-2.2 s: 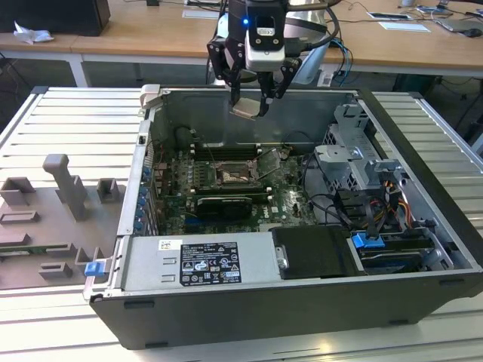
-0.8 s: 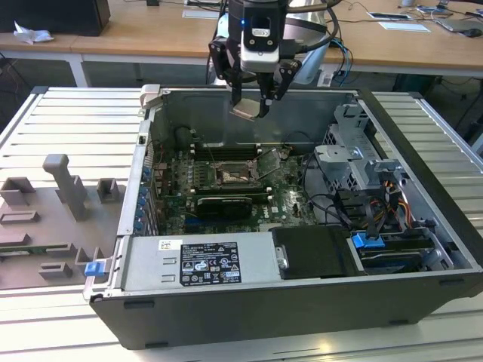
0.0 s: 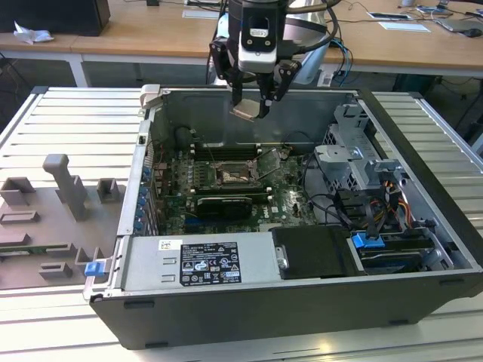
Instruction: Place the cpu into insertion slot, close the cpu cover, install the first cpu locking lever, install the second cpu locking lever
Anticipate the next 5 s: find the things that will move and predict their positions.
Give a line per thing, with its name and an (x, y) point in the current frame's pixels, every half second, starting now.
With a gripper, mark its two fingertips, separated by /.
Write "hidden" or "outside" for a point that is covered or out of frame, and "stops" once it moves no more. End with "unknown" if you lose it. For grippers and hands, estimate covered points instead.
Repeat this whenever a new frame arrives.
silver CPU chip: (247, 110) (247, 111) (247, 111) (247, 111) (247, 112) (248, 112) (248, 114) (248, 115) (248, 116) (248, 117) (248, 120)
gripper: (261, 117)/(238, 108) (261, 118)/(239, 108) (261, 119)/(239, 109) (261, 119)/(240, 109) (261, 120)/(240, 109) (261, 121)/(241, 109) (261, 121)/(241, 110) (261, 123)/(242, 111) (261, 124)/(243, 112) (260, 127)/(245, 113) (259, 130)/(245, 116)

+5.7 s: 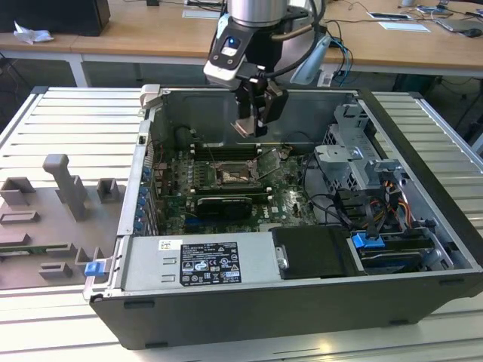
silver CPU chip: (247, 127) (247, 128) (247, 130) (247, 132) (247, 135) (247, 137) (246, 139) (245, 143) (242, 148) (241, 152) (240, 156)
gripper: (259, 137)/(245, 122) (258, 138)/(246, 123) (258, 140)/(246, 125) (257, 142)/(247, 127) (255, 147)/(249, 131) (255, 148)/(249, 132) (254, 150)/(249, 134) (253, 154)/(249, 138) (250, 159)/(246, 143) (248, 163)/(244, 147) (247, 166)/(243, 150)

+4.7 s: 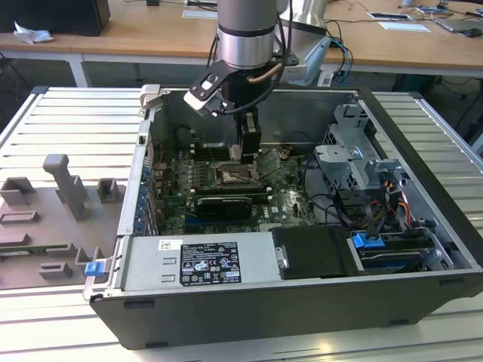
silver CPU chip: (241, 153) (240, 157) (238, 161) (237, 163) (236, 164) (236, 166) (235, 167) (234, 169) stops
gripper: (247, 164)/(244, 148) (246, 167)/(243, 152) (245, 172)/(241, 156) (243, 174)/(240, 158) (242, 173)/(239, 158) (240, 175)/(238, 160) (238, 178)/(236, 162) (238, 178)/(236, 163) stops

